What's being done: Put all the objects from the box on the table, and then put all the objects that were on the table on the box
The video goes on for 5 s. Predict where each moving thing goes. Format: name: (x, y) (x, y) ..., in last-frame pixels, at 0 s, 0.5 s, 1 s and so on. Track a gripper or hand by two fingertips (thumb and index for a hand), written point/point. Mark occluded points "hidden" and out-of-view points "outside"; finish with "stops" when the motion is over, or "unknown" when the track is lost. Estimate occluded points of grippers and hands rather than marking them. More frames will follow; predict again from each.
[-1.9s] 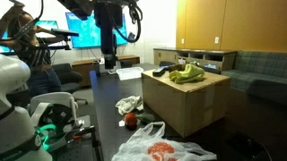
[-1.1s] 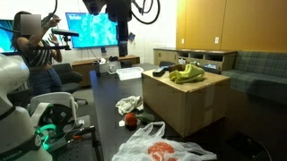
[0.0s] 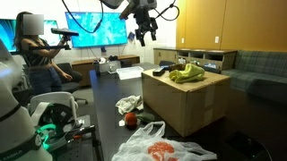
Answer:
dark grey block: (159, 72) (159, 72) (159, 72) (159, 72) (159, 72) (159, 72) (160, 71) (162, 70) (164, 68) (171, 71) (184, 86)
human hand on the left: (66, 38)/(70, 38) (69, 42)/(73, 41) (68, 47)/(72, 46) (67, 50)/(71, 50) (66, 52)/(70, 52) (65, 52)/(70, 52) (63, 49)/(67, 49) (57, 44)/(61, 43) (52, 39)/(56, 38) (44, 38)/(48, 37) (38, 39)/(42, 39)
gripper: (155, 40)/(145, 46) (157, 48)/(147, 52) (160, 58)/(149, 59) (162, 66)/(151, 65) (163, 71)/(152, 70) (164, 74)/(153, 73) (163, 74)/(156, 74) (163, 73)/(156, 73) (167, 70)/(160, 70) (175, 73)/(167, 73) (187, 92)/(178, 88)

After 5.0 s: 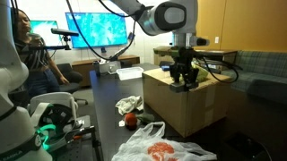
dark grey block: (184, 86) (197, 106) (215, 110) (227, 127) (226, 149) stops
human hand on the left: (38, 39)/(42, 39) (42, 52)/(46, 52) (48, 54)/(52, 53) (51, 53)/(55, 52) (54, 43)/(58, 43) (62, 40)/(66, 40) (69, 45)/(73, 44) (74, 49)/(79, 48) (76, 53)/(80, 52) (72, 57)/(76, 57) (70, 56)/(74, 56)
gripper: (187, 92)/(178, 88) (197, 113)/(190, 106) (214, 122)/(209, 114) (232, 122)/(227, 112) (236, 115)/(229, 104) (227, 79)/(218, 75) (210, 64)/(200, 62) (206, 59)/(193, 60) (203, 63)/(190, 63) (200, 73)/(187, 72) (199, 81)/(188, 79)

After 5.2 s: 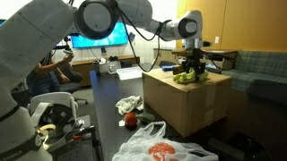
yellow-green cloth: (191, 76) (192, 76) (198, 76) (212, 79) (220, 93) (228, 107) (223, 128) (219, 149) stops
human hand on the left: (70, 55)/(74, 55) (67, 53)/(71, 53) (58, 48)/(62, 48) (48, 43)/(52, 42) (50, 47)/(54, 46) (53, 51)/(57, 51) (56, 45)/(60, 45) (66, 42)/(70, 42) (71, 45)/(75, 45) (75, 49)/(79, 48) (76, 49)/(80, 48)
gripper: (198, 81)/(189, 79) (195, 79)/(193, 79) (199, 79)/(198, 79) (219, 81)/(217, 81) (228, 99)/(227, 98) (226, 109)/(226, 108) (226, 105)/(225, 100) (219, 74)/(215, 71) (199, 57)/(194, 56) (195, 57)/(186, 57) (194, 60)/(183, 60)

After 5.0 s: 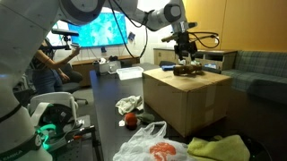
brown plush monkey: (188, 70) (188, 70) (188, 70) (188, 70) (188, 70) (188, 70) (198, 71) (219, 76) (235, 89) (233, 116) (230, 143)
human hand on the left: (76, 49)/(80, 48) (79, 53)/(83, 52) (78, 56)/(82, 55) (78, 59)/(82, 58) (77, 59)/(81, 58) (75, 54)/(79, 54) (70, 51)/(74, 51) outside outside outside (58, 38)/(62, 38)
gripper: (194, 60)/(183, 60) (189, 59)/(178, 59) (188, 67)/(177, 67) (190, 72)/(178, 71) (188, 73)/(183, 73) (188, 72)/(187, 72) (196, 73)/(195, 73) (216, 74)/(215, 74) (231, 88)/(230, 88) (232, 104)/(230, 103) (230, 95)/(222, 92)

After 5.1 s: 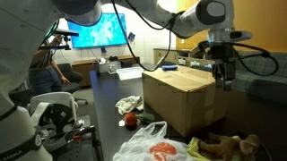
human hand on the left: (58, 38)/(62, 38) (66, 40)/(70, 39) (72, 42)/(76, 42) (76, 47)/(80, 46) (74, 49)/(78, 48) (68, 51)/(72, 50) (62, 51)/(66, 51) (60, 51)/(64, 51) (60, 51)/(63, 51) (61, 51)/(65, 51) (63, 52)/(67, 52)
human hand on the right: (66, 82)/(70, 83) (67, 81)/(70, 82) (68, 80)/(71, 81) (68, 80)/(71, 81) (68, 80)/(71, 81) (68, 79)/(71, 81) (68, 79)/(72, 80) (68, 78)/(72, 80) stops
gripper: (229, 91)/(220, 88) (206, 57)/(198, 60) (182, 51)/(175, 55) (173, 52)/(165, 54) (170, 58)/(162, 58) (163, 61)/(156, 61) (159, 64)/(152, 63) (166, 67)/(160, 64) (170, 68)/(165, 65) (168, 69)/(163, 67) (169, 69)/(164, 67)

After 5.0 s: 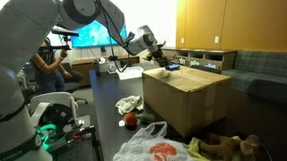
blue sponge: (172, 67) (172, 67) (172, 67) (172, 67) (172, 67) (173, 67) (174, 68) (177, 69) (186, 73) (190, 81) (195, 89)
cardboard box: (186, 98) (186, 98) (186, 98) (186, 98) (186, 98) (187, 98) (187, 99) (187, 99) (187, 99) (188, 104) (188, 108)
white plastic bag: (158, 148) (158, 148) (158, 148) (158, 148) (158, 148) (158, 148) (158, 148) (158, 148) (158, 148) (155, 151) (153, 154)
human hand on the left: (63, 52)/(67, 52) (67, 53)/(71, 53) (69, 54)/(73, 54) (70, 55)/(74, 55) (72, 57)/(76, 56) (72, 57)/(76, 57) (68, 57)/(72, 56) (61, 55)/(65, 54) (52, 51)/(57, 51) (47, 48)/(51, 48) (41, 44)/(46, 44)
gripper: (169, 69)/(164, 67) (170, 67)/(164, 66) (171, 66)/(164, 65) (172, 67)/(164, 66) (173, 68)/(165, 68) (175, 69)/(168, 69) (176, 69)/(171, 69) (176, 70)/(172, 70) (183, 73)/(181, 73) (189, 81)/(188, 81) (190, 88)/(190, 88)

